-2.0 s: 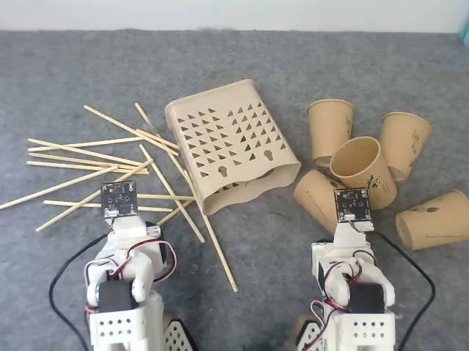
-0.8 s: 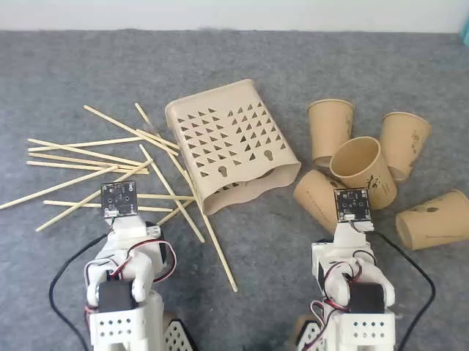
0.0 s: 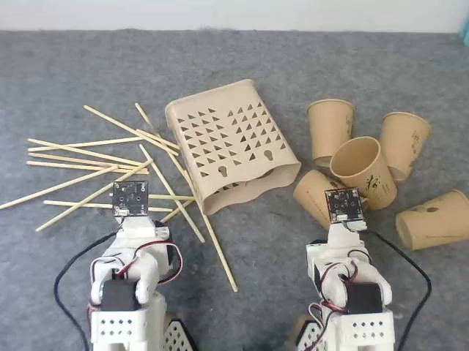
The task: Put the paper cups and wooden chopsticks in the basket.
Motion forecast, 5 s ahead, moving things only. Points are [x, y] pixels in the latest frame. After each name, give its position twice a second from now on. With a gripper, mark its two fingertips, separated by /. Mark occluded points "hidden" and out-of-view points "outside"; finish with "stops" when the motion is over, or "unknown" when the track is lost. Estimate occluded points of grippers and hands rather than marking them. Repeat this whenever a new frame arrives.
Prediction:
beige plastic basket: [231, 146] [231, 146] [231, 146] [231, 146] [230, 146] [229, 145] [229, 144] [229, 140] [229, 135] [236, 156] [243, 173]
brown paper cup: [328, 204] [336, 202] [350, 206] stops
brown paper cup: [364, 172] [367, 164] [368, 161] stops
brown paper cup: [402, 145] [405, 139] [405, 135] stops
wooden chopstick: [210, 230] [210, 230] [210, 230] [210, 230] [209, 230] [208, 230] [207, 230] [202, 231] [198, 232] stops
left gripper: [149, 227]/[157, 224] [139, 214]/[151, 210] [167, 205]/[196, 207] [184, 202]/[219, 207] [187, 202]/[220, 203] [188, 203]/[217, 198] [189, 204]/[214, 192] [184, 187]/[201, 178] [179, 169]/[189, 164] [185, 146]/[194, 143] [193, 123]/[203, 120]
right gripper: [336, 235]/[329, 235] [368, 227]/[361, 226] [388, 230]/[381, 228] [392, 231]/[385, 229] stops

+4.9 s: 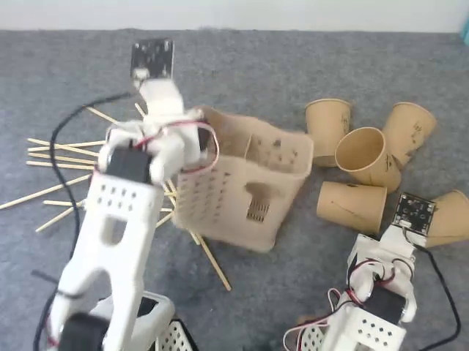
beige plastic basket: [242, 178] [249, 153] [257, 128] [263, 109] [261, 111] stops
brown paper cup: [438, 220] [438, 220] [438, 220] [438, 220] [438, 220] [438, 220] [438, 220] [438, 220] [437, 220] [436, 221] [422, 223]
left gripper: [191, 127]/[202, 124] [199, 107]/[209, 104] [206, 87]/[216, 84] [212, 72]/[224, 67] [207, 75]/[237, 65] [180, 90]/[219, 74] [142, 133]/[176, 118] [134, 193]/[163, 184] [130, 202]/[157, 195] [127, 198]/[153, 193] [126, 197]/[152, 192]
right gripper: [392, 231]/[385, 229] [396, 224]/[387, 218] [401, 218]/[389, 207] [405, 212]/[390, 199] [405, 212]/[390, 198] [405, 212]/[390, 197] [407, 216]/[389, 203] [412, 225]/[386, 217] [435, 225]/[411, 214] [462, 222]/[442, 208] [452, 229]/[438, 205]

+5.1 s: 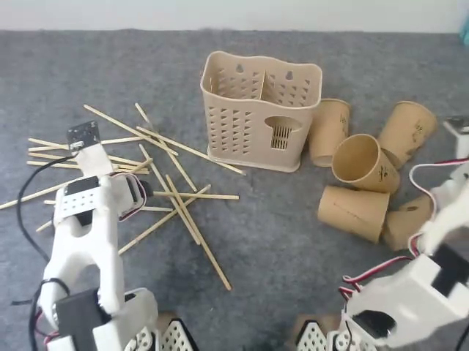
brown paper cup: [418, 223] [393, 227] [428, 186] [428, 113] [338, 45] [301, 68] [290, 77] [295, 74] [299, 72] stops
brown paper cup: [354, 212] [336, 206] stops
left gripper: [126, 197]/[152, 192] [126, 197]/[152, 192] [126, 197]/[152, 192] [126, 197]/[152, 192] [126, 197]/[152, 192] [129, 196]/[154, 191] [129, 196]/[155, 191] [129, 196]/[155, 191] [129, 196]/[155, 191] [129, 196]/[154, 191] [135, 190]/[162, 183]
right gripper: [449, 230]/[435, 205] [421, 224]/[413, 208] [451, 189]/[440, 184] [418, 128]/[407, 120] [341, 67]/[331, 64] [308, 64]/[299, 59] [301, 74]/[291, 70] [319, 70]/[298, 74] [349, 73]/[318, 76] [331, 70]/[287, 79] [348, 93]/[312, 97]

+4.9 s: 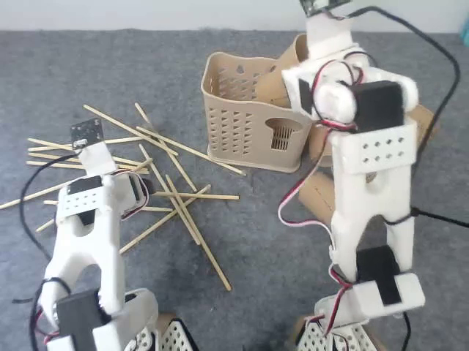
brown paper cup: [299, 72] [299, 72] [299, 72] [299, 72] [298, 74] [294, 82] [290, 84] [286, 86] [278, 105] stops
brown paper cup: [336, 206] [336, 206] [336, 206] [336, 206] [336, 206] [336, 206] [336, 206] [336, 206] [336, 206] [335, 206] [328, 201]
left gripper: [129, 196]/[154, 190] [157, 165]/[194, 156] [207, 125]/[252, 117] [275, 79]/[320, 78] [283, 69]/[314, 67] [280, 71]/[290, 70] [270, 71]/[279, 70] [260, 71]/[269, 69] [238, 53]/[272, 41] [205, 79]/[237, 74] [189, 123]/[220, 119]
right gripper: [337, 78]/[299, 82] [392, 155]/[363, 156] [414, 206]/[392, 208] [391, 217]/[372, 223] [389, 217]/[370, 224] [389, 217]/[370, 224] [389, 217]/[370, 224] [389, 217]/[370, 224] [389, 217]/[370, 224] [386, 216]/[367, 223] [370, 206]/[349, 216]

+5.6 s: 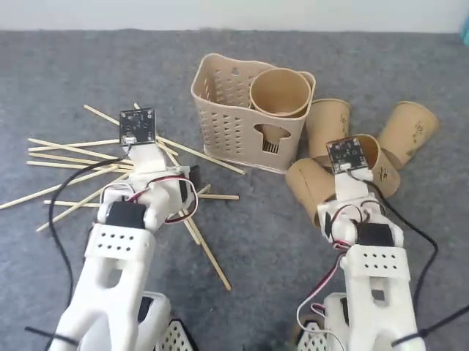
brown paper cup: [319, 194] [317, 185] [305, 180] [295, 172] [310, 157] [325, 127] [305, 104] [285, 81] [279, 84] [278, 94] [278, 97]
brown paper cup: [366, 166] [370, 159] [367, 162] [367, 162] [367, 162] [367, 162] [367, 162] [367, 162] [367, 162] [367, 162] [376, 165]
right gripper: [350, 195]/[327, 207] [339, 172]/[318, 177] [321, 157]/[309, 162] [322, 163]/[314, 166] [343, 152]/[334, 155] [362, 129]/[352, 132] [340, 103]/[331, 106] [319, 78]/[311, 80] [348, 92]/[333, 92] [389, 116]/[364, 113] [406, 135]/[385, 132]

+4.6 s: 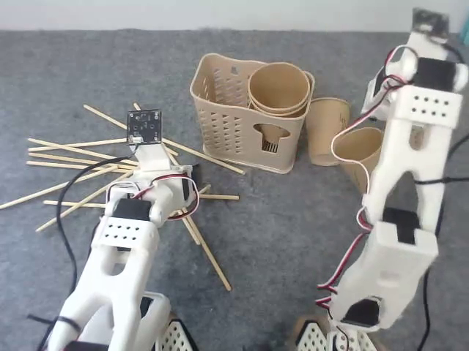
brown paper cup: [367, 162] [378, 166] [390, 169] [382, 157] [345, 120] [309, 83] [285, 67] [281, 82] [278, 89] stops
right gripper: [397, 121]/[371, 117] [408, 138]/[389, 135] [420, 156]/[407, 154] [413, 153]/[404, 152] [378, 120]/[369, 119] [343, 86]/[334, 87] [324, 70]/[310, 70] [354, 81]/[328, 79] [391, 89]/[360, 85] [380, 91]/[353, 86] [358, 98]/[332, 93]

